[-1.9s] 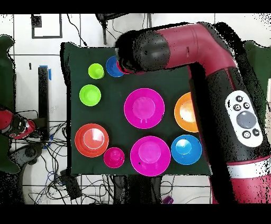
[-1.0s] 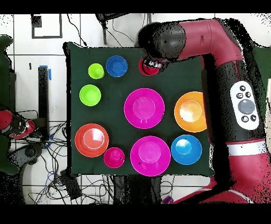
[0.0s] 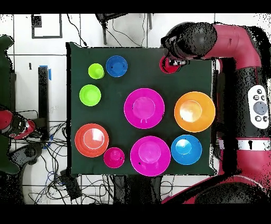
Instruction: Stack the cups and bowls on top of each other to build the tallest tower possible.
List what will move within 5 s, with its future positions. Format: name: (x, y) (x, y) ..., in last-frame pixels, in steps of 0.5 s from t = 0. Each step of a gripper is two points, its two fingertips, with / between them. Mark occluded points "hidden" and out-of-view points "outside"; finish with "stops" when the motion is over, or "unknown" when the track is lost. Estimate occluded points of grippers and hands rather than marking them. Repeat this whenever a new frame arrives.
small red cup: (169, 64) (179, 70) (182, 74) (180, 75) (177, 73) (174, 73) (175, 73) (178, 73) (178, 73) (176, 74) (175, 74)
gripper: (170, 56)/(170, 56) (180, 63)/(180, 63) (183, 68)/(183, 68) (181, 70)/(181, 70) (177, 67)/(177, 67) (171, 66)/(171, 66) (174, 67)/(174, 67) (178, 67)/(178, 67) (177, 65)/(177, 65) (174, 68)/(174, 68) (173, 67)/(173, 67)

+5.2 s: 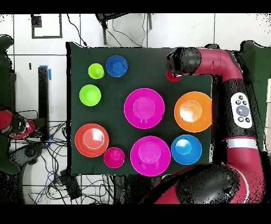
small red cup: (174, 74) (173, 78) (172, 81) (170, 82) (170, 83) (168, 86) (164, 89) (160, 90) (156, 87) (149, 81) (138, 78)
gripper: (173, 67)/(173, 67) (172, 71)/(172, 71) (171, 75)/(171, 75) (170, 75)/(170, 75) (170, 76)/(170, 76) (168, 80)/(168, 80) (163, 82)/(163, 82) (158, 84)/(158, 84) (152, 86)/(152, 86) (144, 81)/(144, 81) (131, 79)/(131, 79)

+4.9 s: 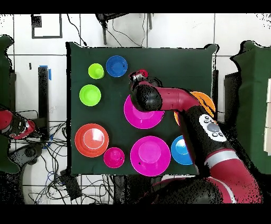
small red cup: (141, 77) (131, 81) (129, 84) hidden hidden (122, 102) (117, 105) (116, 108) (114, 109) (109, 109) (106, 115)
large magenta bowl: (144, 108) (144, 109) (145, 109) (147, 112) (149, 115) (148, 115) (144, 111) (141, 110) (151, 109) stops
gripper: (136, 78)/(136, 78) (125, 81)/(125, 81) (122, 84)/(122, 84) (127, 88)/(127, 88) (126, 94)/(126, 94) (126, 96)/(126, 96) (120, 99)/(120, 99) (118, 101)/(118, 101) (116, 102)/(116, 102) (111, 102)/(111, 102) (106, 108)/(106, 108)

